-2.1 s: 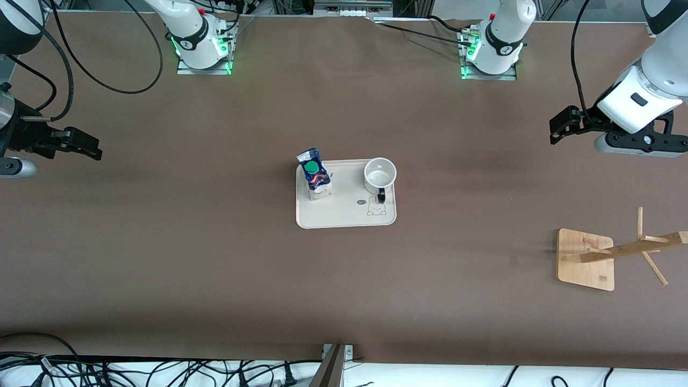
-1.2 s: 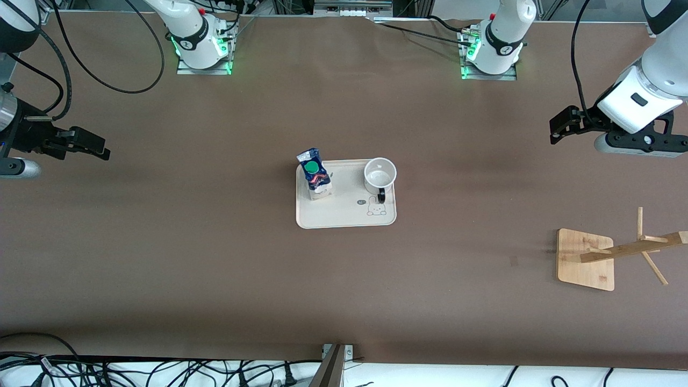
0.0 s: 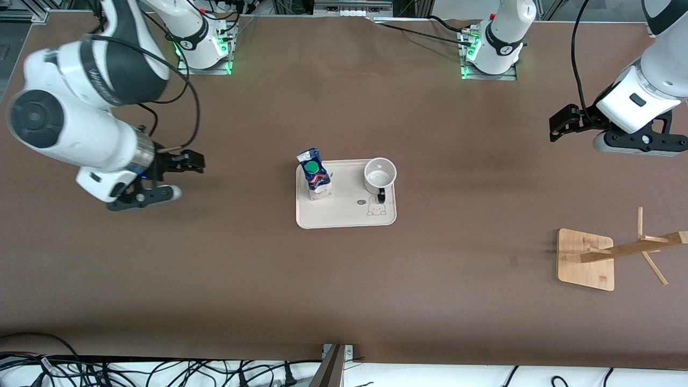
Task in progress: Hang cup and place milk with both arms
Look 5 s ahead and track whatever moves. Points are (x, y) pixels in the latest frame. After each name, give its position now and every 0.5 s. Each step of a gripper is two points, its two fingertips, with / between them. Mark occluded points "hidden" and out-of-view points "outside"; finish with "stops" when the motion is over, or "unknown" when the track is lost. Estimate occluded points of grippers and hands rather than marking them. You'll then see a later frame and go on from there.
blue and white milk carton: (315, 173) (315, 173) (315, 173) (315, 173) (315, 173) (315, 173) (315, 173) (315, 173) (315, 173) (308, 174) (297, 174)
robot's left gripper: (553, 138)/(596, 141) (555, 140)/(598, 143) (554, 159)/(597, 162) (556, 168)/(598, 169) (551, 170)/(591, 162) (543, 160)/(582, 149) (533, 158)/(572, 148) (524, 150)/(563, 141) (516, 148)/(555, 140) (505, 144)/(544, 137) (486, 139)/(525, 132)
robot's right gripper: (162, 177)/(199, 169) (218, 179)/(252, 167) (258, 165)/(289, 149) (276, 167)/(306, 150) (282, 176)/(313, 164) (295, 168)/(325, 155) (293, 171)/(323, 157) (292, 174)/(321, 162) (293, 174)/(322, 161) (303, 176)/(318, 168) (304, 175)/(319, 168)

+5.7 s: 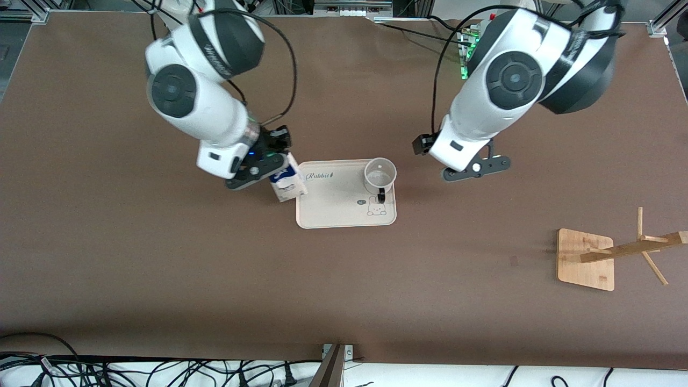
blue and white milk carton: (283, 175) (200, 191) (152, 193) (132, 184) (139, 178) (147, 188) (154, 199) stops
white smiley cup with black handle: (380, 177) (380, 177) (380, 177) (380, 177) (379, 178) (378, 181) (445, 206) (537, 228) (607, 229) (629, 216) (641, 246)
robot's left gripper: (423, 150)/(460, 143) (381, 164)/(415, 160) (357, 174)/(388, 169) (350, 181)/(378, 175) (360, 180)/(368, 178) (361, 184)/(363, 183) (424, 204)/(426, 204) (526, 224)/(529, 224) (596, 223)/(599, 223) (615, 215)/(617, 214) (632, 210)/(635, 210)
robot's right gripper: (265, 160)/(283, 152) (180, 176)/(199, 173) (131, 180)/(151, 175) (112, 175)/(132, 171) (121, 171)/(140, 167) (131, 182)/(150, 178) (143, 193)/(161, 190) (117, 182)/(149, 175) (71, 165)/(109, 155) (42, 168)/(86, 155) (16, 164)/(63, 151)

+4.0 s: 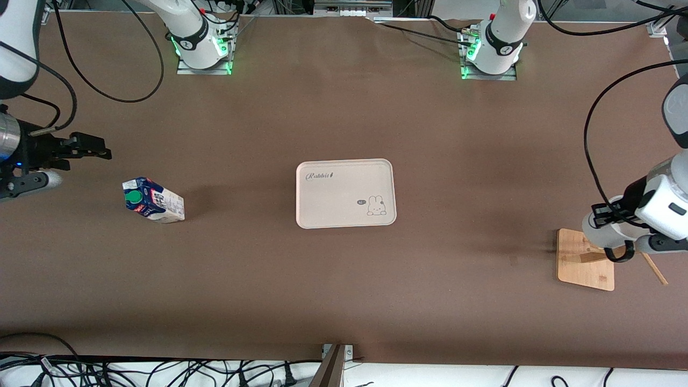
white smiley cup with black handle: (608, 229) (629, 217) (642, 247) (636, 257) (632, 251) (630, 237) (630, 239) stops
robot's left gripper: (597, 223)/(600, 223) (616, 215)/(618, 214) (632, 210)/(635, 210) (602, 196)/(629, 192) (567, 171)/(608, 175) (570, 157)/(614, 161) (580, 140)/(625, 143) (576, 137)/(620, 141) stops
robot's right gripper: (70, 165)/(108, 155) (42, 168)/(86, 155) (16, 164)/(63, 151) (29, 168)/(74, 157) (28, 161)/(73, 157) (37, 161)/(81, 161) (36, 160)/(80, 160) (33, 161)/(78, 160) (24, 161)/(70, 161) stops

